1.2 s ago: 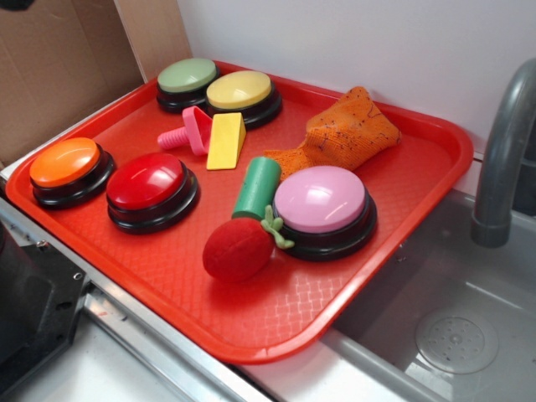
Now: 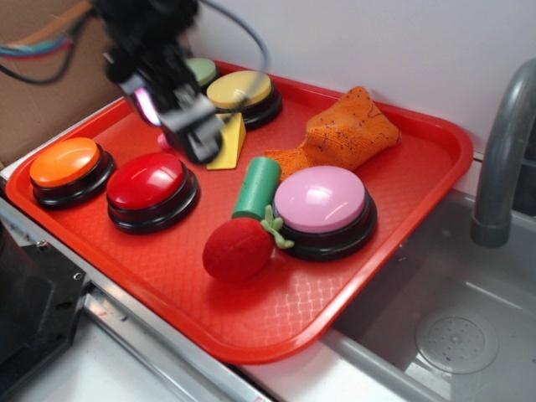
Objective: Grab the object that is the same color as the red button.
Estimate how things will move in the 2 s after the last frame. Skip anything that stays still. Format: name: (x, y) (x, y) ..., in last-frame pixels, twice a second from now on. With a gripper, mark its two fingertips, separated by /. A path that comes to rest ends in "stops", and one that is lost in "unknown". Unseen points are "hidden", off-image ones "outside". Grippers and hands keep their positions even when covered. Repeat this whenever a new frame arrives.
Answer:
red plush strawberry: (242, 248) (242, 248) (238, 245) (230, 224) (214, 143)
robot's right gripper: (167, 119)/(206, 146) (200, 201)/(242, 237) (205, 235)/(250, 272) (213, 242)/(246, 267) (195, 155)/(226, 170)

